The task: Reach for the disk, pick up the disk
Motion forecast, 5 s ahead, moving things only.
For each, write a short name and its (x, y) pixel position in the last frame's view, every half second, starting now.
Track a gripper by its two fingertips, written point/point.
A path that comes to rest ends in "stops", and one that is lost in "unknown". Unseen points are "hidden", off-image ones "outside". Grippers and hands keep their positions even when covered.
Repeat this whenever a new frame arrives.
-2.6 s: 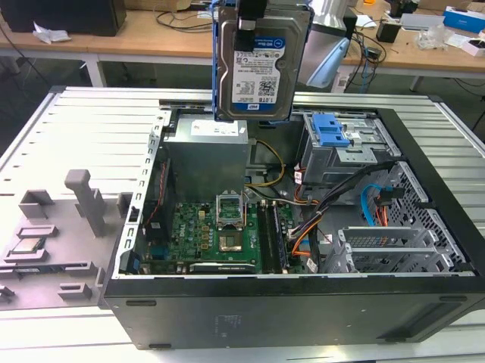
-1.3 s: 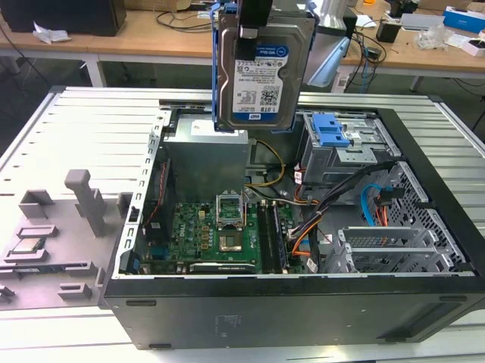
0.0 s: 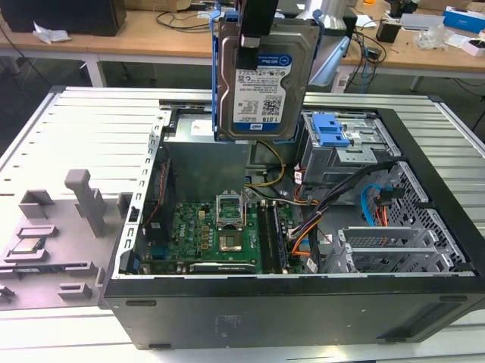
hard disk in blue caddy: (263, 79) (264, 83) (266, 88) (267, 91) (268, 95) (269, 100) (270, 105) (272, 114) (274, 129) (273, 140) (273, 152)
black two-finger gripper: (246, 68)/(246, 58) (247, 73)/(247, 63) (248, 77)/(248, 67) (248, 81)/(248, 71) (249, 85)/(249, 75) (250, 90)/(249, 79) (250, 96)/(250, 85) (251, 105)/(250, 93) (252, 122)/(251, 110) (251, 135)/(251, 123) (251, 149)/(251, 136)

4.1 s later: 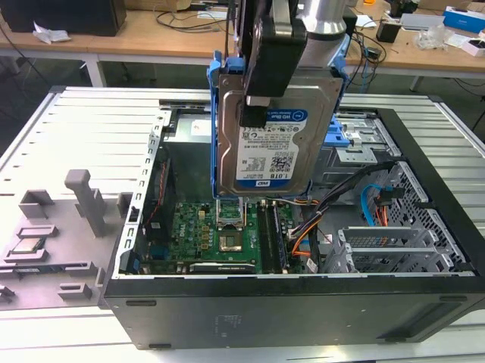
hard disk in blue caddy: (274, 132) (273, 142) (273, 155) (275, 171) (276, 176) (278, 181) (280, 182) (296, 182) (322, 183) (347, 183) (372, 183)
black two-finger gripper: (252, 126)/(252, 113) (251, 137)/(251, 125) (252, 152)/(251, 139) (253, 168)/(252, 154) (254, 174)/(253, 160) (254, 180)/(254, 166) (257, 181)/(256, 167) (274, 181)/(273, 167) (305, 181)/(301, 167) (333, 181)/(328, 167) (361, 181)/(355, 167)

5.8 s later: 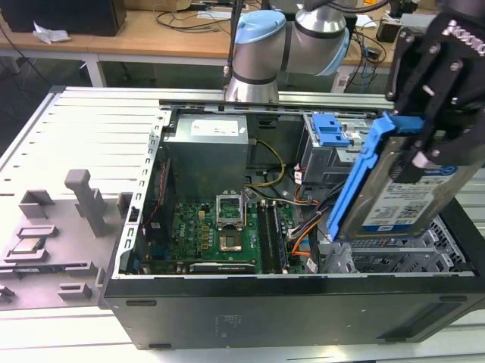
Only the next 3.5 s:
hard disk in blue caddy: (412, 183) (439, 182) (457, 182) (469, 182) (476, 184) (465, 185) (454, 186) (444, 188)
black two-finger gripper: (406, 181)/(399, 167) (436, 181)/(427, 167) (458, 181)/(447, 167) (471, 182)/(460, 168) (480, 184)/(468, 169) (468, 185)/(457, 171) (456, 186)/(446, 172) (444, 187)/(434, 173)

